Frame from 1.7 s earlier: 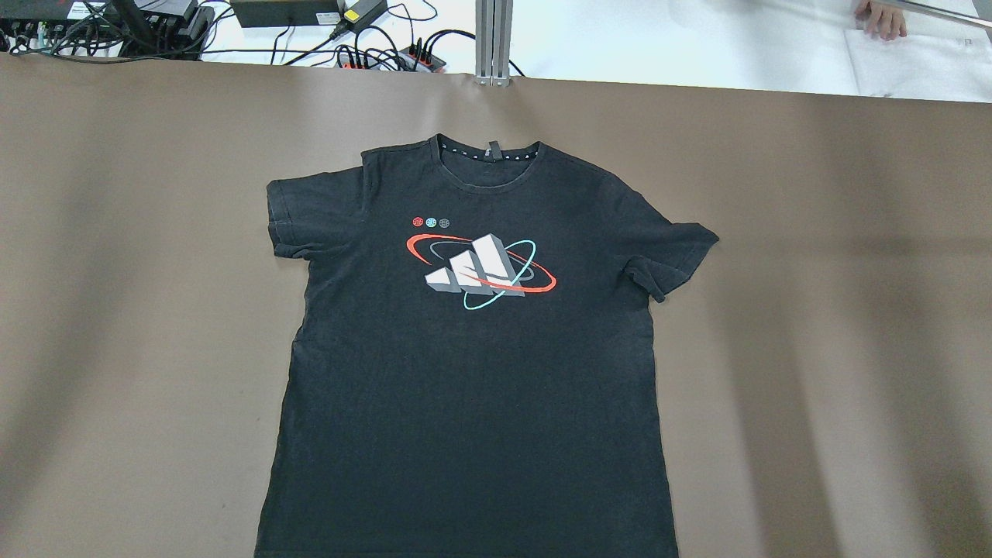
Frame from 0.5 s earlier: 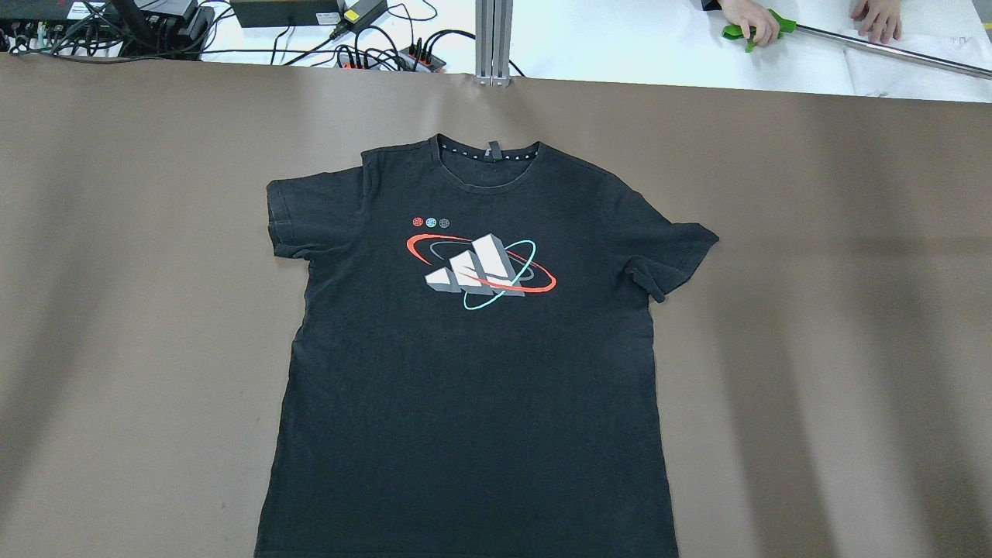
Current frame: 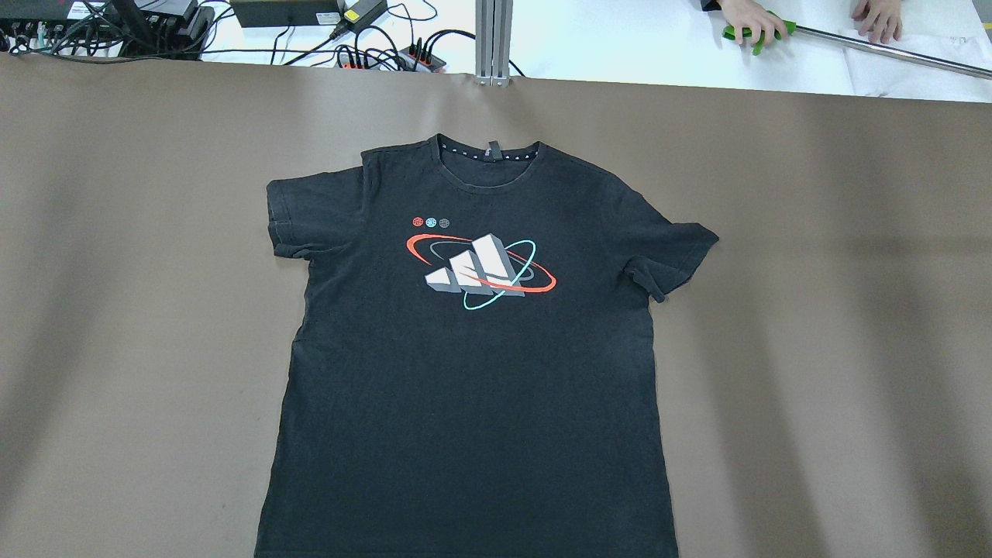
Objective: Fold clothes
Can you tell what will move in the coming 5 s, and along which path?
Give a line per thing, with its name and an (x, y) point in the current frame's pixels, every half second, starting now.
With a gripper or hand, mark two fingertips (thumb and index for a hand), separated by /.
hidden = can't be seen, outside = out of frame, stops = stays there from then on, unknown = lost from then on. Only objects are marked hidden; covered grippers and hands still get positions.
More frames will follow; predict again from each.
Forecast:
hand on the left: (786, 34)/(770, 43) (781, 40)/(769, 48) (776, 45)/(767, 53) (774, 46)/(767, 56) (771, 48)/(767, 58) (772, 51)/(770, 64) (775, 50)/(772, 64) (776, 45)/(773, 59) (774, 47)/(771, 60) (777, 45)/(772, 56) outside
robot's left gripper: outside outside outside (15, 92)/(74, 113) (149, 85)/(199, 100) (206, 85)/(253, 96) (219, 85)/(266, 96) (229, 76)/(276, 87) (231, 73)/(278, 84) (233, 71)/(280, 82) (238, 66)/(286, 76)
robot's right gripper: outside outside outside (970, 192)/outside (884, 170)/(938, 159) (810, 176)/(860, 173) (766, 194)/(810, 195) (714, 215)/(757, 218) (696, 232)/(737, 235) (675, 234)/(713, 237) (693, 223)/(694, 223)

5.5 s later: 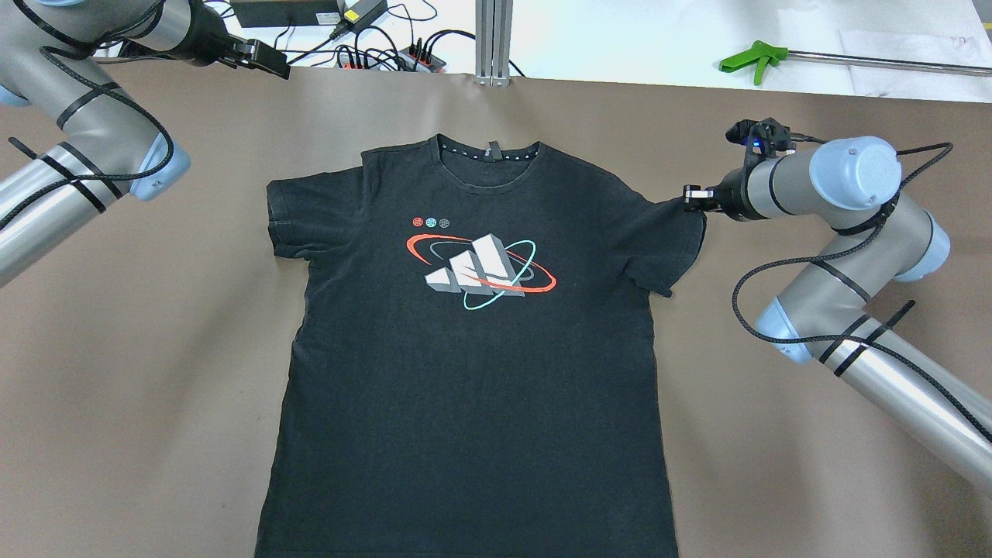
robot's left gripper: (241, 63)/(288, 73) (245, 62)/(292, 72) (249, 60)/(296, 70) (251, 59)/(298, 69) (251, 60)/(298, 70) (248, 63)/(295, 72) (240, 112)/(285, 118) (253, 160)/(296, 171) (258, 173)/(301, 187) (269, 187)/(309, 201) (278, 191)/(307, 201)
robot's right gripper: (676, 197)/(677, 197) (606, 197)/(607, 197) (561, 195)/(562, 195) (548, 184)/(549, 184) (536, 173)/(562, 176) (562, 158)/(611, 162) (595, 150)/(643, 155) (601, 150)/(650, 155) (607, 154)/(655, 159) stops

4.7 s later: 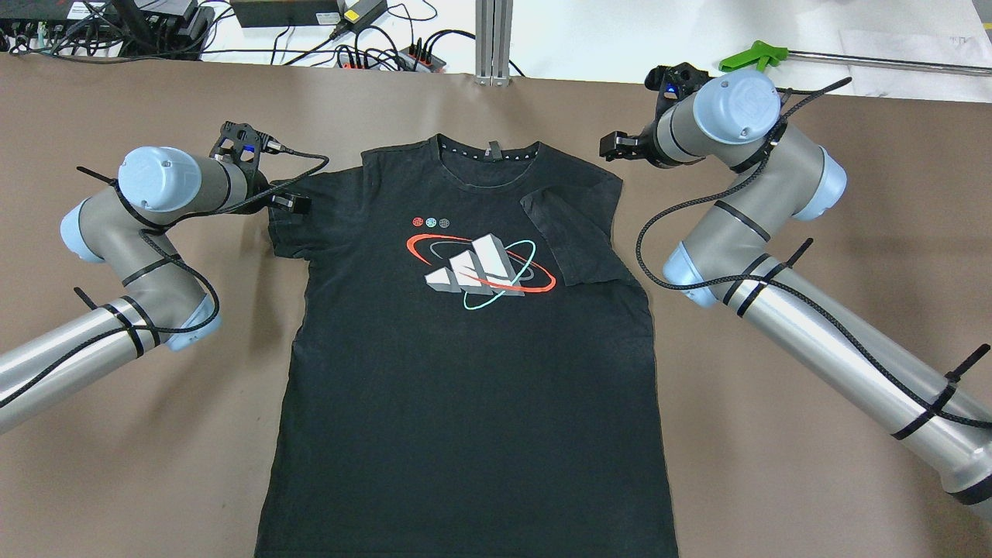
robot's left gripper: (270, 190)/(308, 203) (294, 187)/(312, 193) (317, 171)/(319, 171) (358, 170)/(361, 171) (409, 195)/(411, 195) (401, 181)/(426, 183) (391, 148)/(441, 151) (368, 128)/(418, 137) (351, 134)/(399, 146) (343, 142)/(388, 154) (345, 152)/(386, 162)
robot's right gripper: (611, 156)/(659, 161) (615, 160)/(663, 164) (617, 161)/(665, 165) (619, 162)/(666, 167) (624, 163)/(671, 168) (626, 163)/(674, 167) (625, 163)/(673, 167) (625, 163)/(672, 167) (626, 164)/(673, 169) stops

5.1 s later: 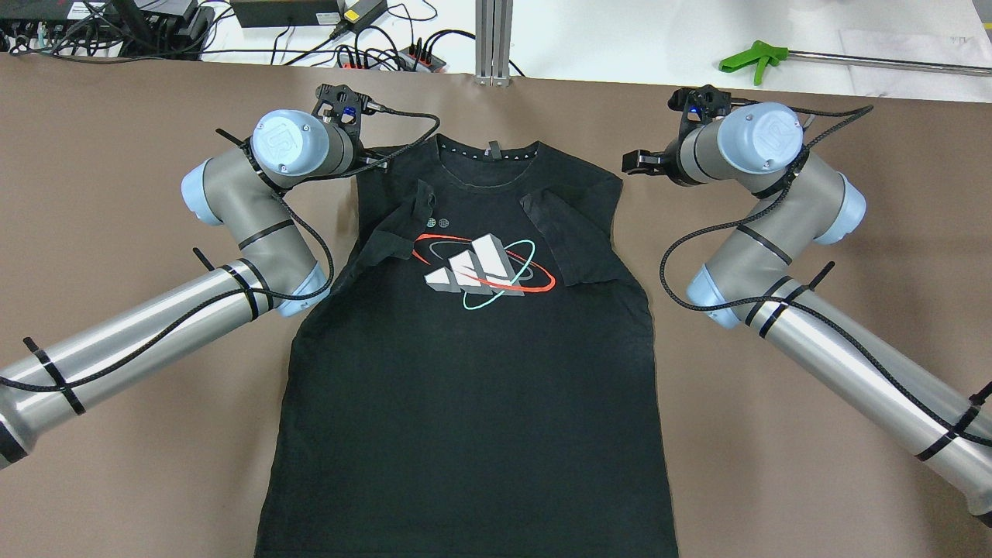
black printed T-shirt: (473, 357) (463, 349) (446, 332) stops
robot's left gripper: (346, 154)/(386, 165) (369, 166)/(376, 168) (338, 128)/(341, 128) (328, 115)/(359, 123) (333, 104)/(381, 114) (343, 138)/(390, 147) (360, 176)/(406, 188) (367, 204)/(412, 219) (343, 167)/(388, 179) (316, 156)/(362, 168) (325, 174)/(370, 188)

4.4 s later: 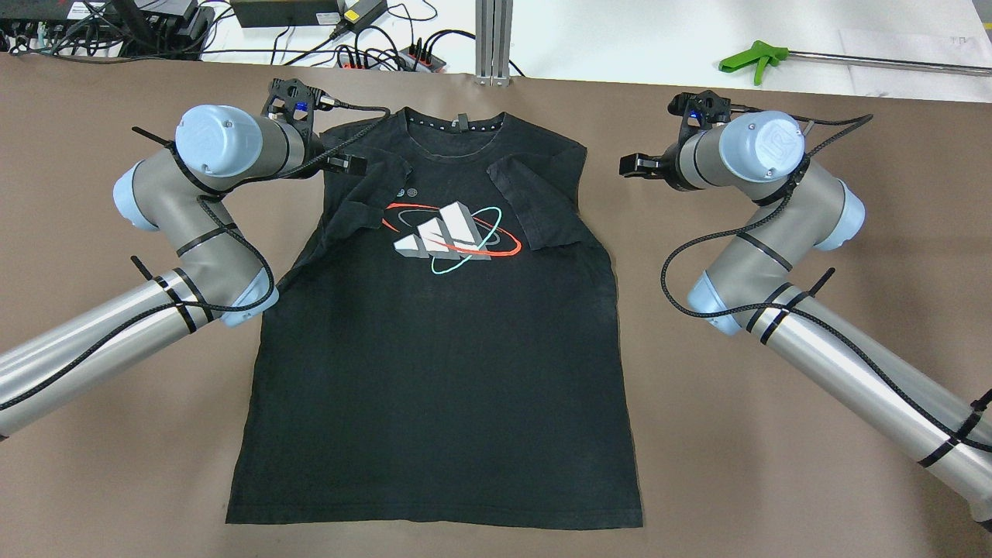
robot's left gripper: (316, 153)/(362, 165) (324, 169)/(369, 183) (338, 196)/(382, 211) (354, 198)/(399, 213) (344, 163)/(391, 175) (318, 178)/(365, 177) (264, 253)/(307, 243) (213, 350)/(256, 344) (196, 375)/(241, 370) stops
robot's right gripper: (628, 172)/(675, 177) (630, 173)/(677, 179) (632, 175)/(679, 180) (634, 176)/(680, 181) (634, 178)/(681, 184) (646, 234)/(692, 244) (647, 334)/(690, 353) (639, 430)/(682, 446) (608, 506)/(653, 514) (611, 513)/(657, 516) (605, 508)/(651, 512)

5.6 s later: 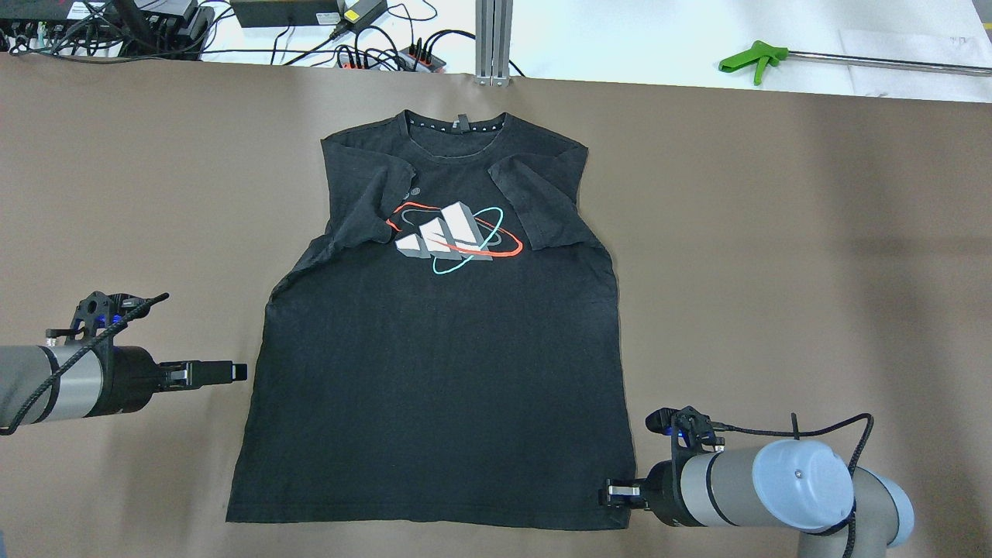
robot's left gripper: (203, 375)/(248, 371) (212, 372)/(257, 369) (220, 370)/(265, 366) (224, 369)/(268, 365) (225, 372)/(269, 368) (224, 372)/(269, 368) (227, 371)/(271, 368) (221, 397)/(265, 395) (234, 461)/(281, 462) (225, 488)/(273, 490) (230, 489)/(268, 491)
robot's right gripper: (602, 497)/(615, 498) (612, 488)/(614, 488) (624, 486)/(671, 493) (625, 490)/(671, 496) (610, 497)/(656, 503) (599, 501)/(643, 506) (620, 503)/(621, 503) (615, 501)/(616, 501) stops

